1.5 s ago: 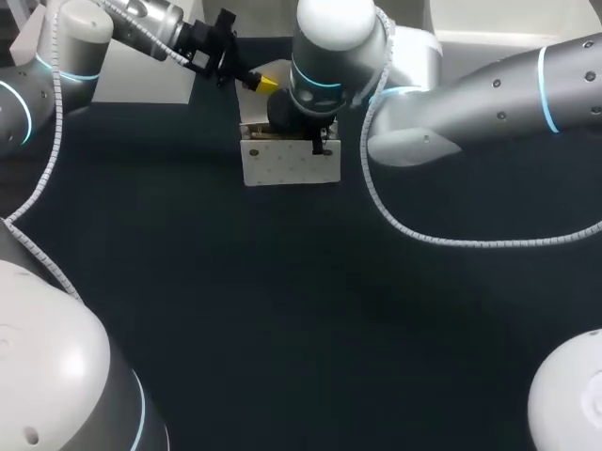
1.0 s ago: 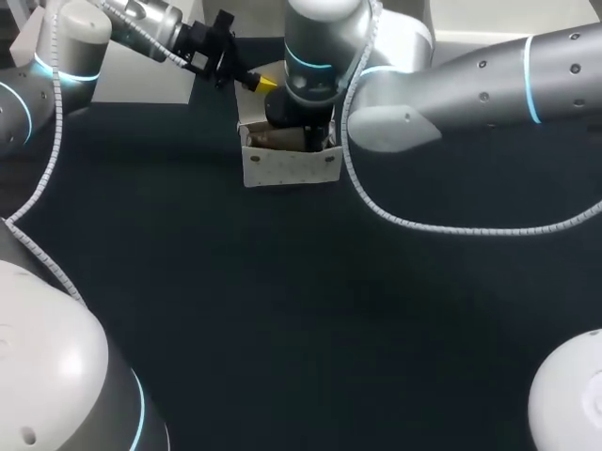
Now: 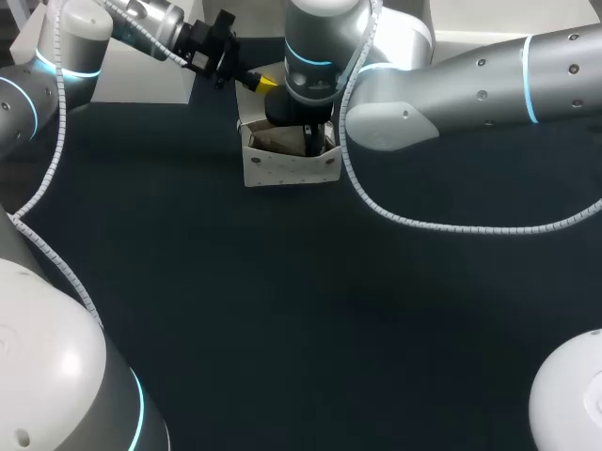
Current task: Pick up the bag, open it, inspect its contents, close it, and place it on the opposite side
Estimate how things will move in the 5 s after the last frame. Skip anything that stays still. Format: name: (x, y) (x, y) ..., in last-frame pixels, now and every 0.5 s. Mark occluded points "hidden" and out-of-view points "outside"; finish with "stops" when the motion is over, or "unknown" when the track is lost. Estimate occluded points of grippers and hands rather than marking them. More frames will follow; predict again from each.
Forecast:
small white handbag: (289, 130) (289, 130) (290, 131) (287, 136) (283, 142) (282, 147) (285, 149) (288, 152) (287, 156) stops
robot's left gripper: (270, 83) (270, 83) (271, 83) (270, 87) (270, 98) (271, 106) (271, 110) (276, 116) (278, 122) (280, 125) (282, 125)
robot's right gripper: (309, 134) (308, 133) (310, 114) (314, 106) (316, 127) (316, 150) (312, 156) (310, 182) (312, 179) (313, 176) (313, 171)

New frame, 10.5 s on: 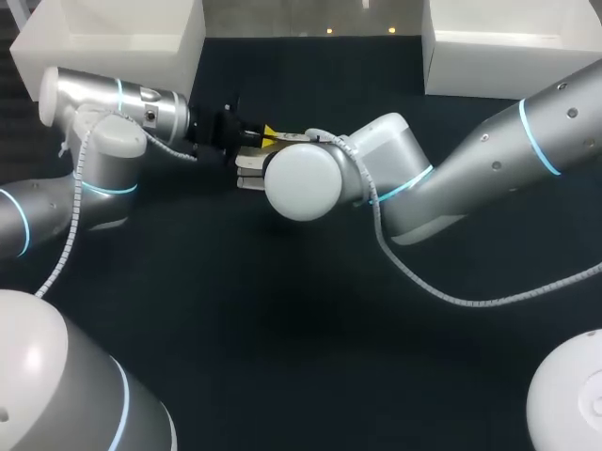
robot's left gripper: (271, 136) (270, 138) (270, 148) (270, 145) (271, 141) (270, 148) (268, 147) (269, 146) (271, 142) (267, 137) (267, 136)

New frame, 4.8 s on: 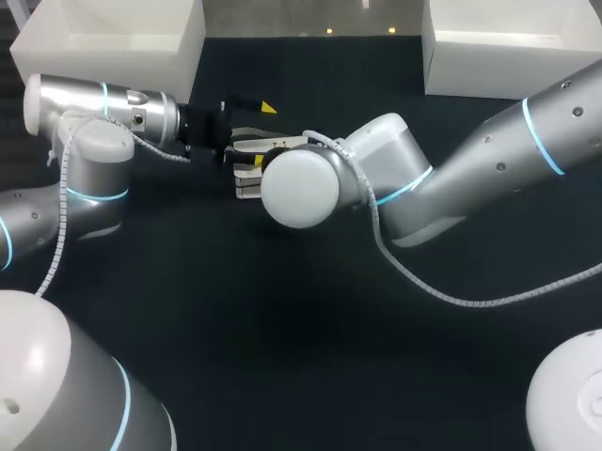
robot's left gripper: (267, 133) (264, 142) (250, 142) (232, 139) (233, 135) (240, 127) (240, 124) (227, 120) (229, 124) (225, 127) (227, 138)
robot's right gripper: (313, 162) (317, 159) (320, 145) (330, 126) (332, 120) (336, 111) (343, 101) (347, 105) (350, 108) (347, 115) (342, 125)

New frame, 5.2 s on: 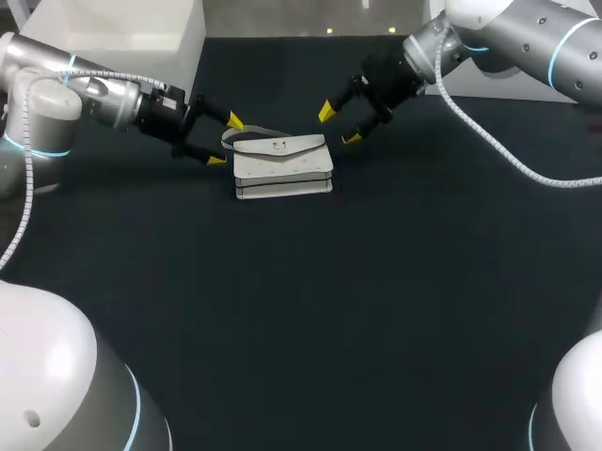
robot's left gripper: (228, 141) (233, 143) (236, 143) (240, 146) (239, 146) (240, 146) (240, 149) (238, 145) (235, 144) (230, 148) (231, 156)
robot's right gripper: (338, 128) (332, 135) (328, 140) (326, 140) (324, 144) (326, 146) (324, 147) (328, 144) (333, 140) (341, 138) (346, 139)

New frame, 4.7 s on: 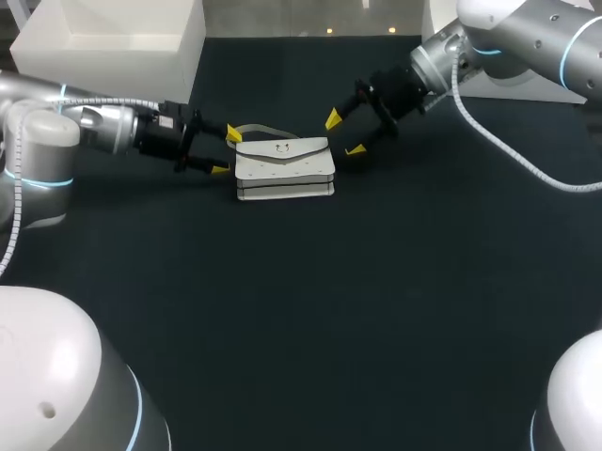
small white handbag: (284, 168) (284, 168) (284, 168) (285, 168) (266, 167) (244, 164) (235, 162) (216, 158) (177, 151) (145, 145) (124, 144)
robot's left gripper: (229, 151) (233, 158) (238, 161) (239, 163) (222, 159) (195, 156) (192, 152) (173, 146) (133, 143) (100, 137) (78, 136)
robot's right gripper: (343, 138) (349, 139) (358, 138) (374, 135) (393, 133) (416, 129) (417, 130) (442, 117) (472, 104) (476, 105) (479, 102)

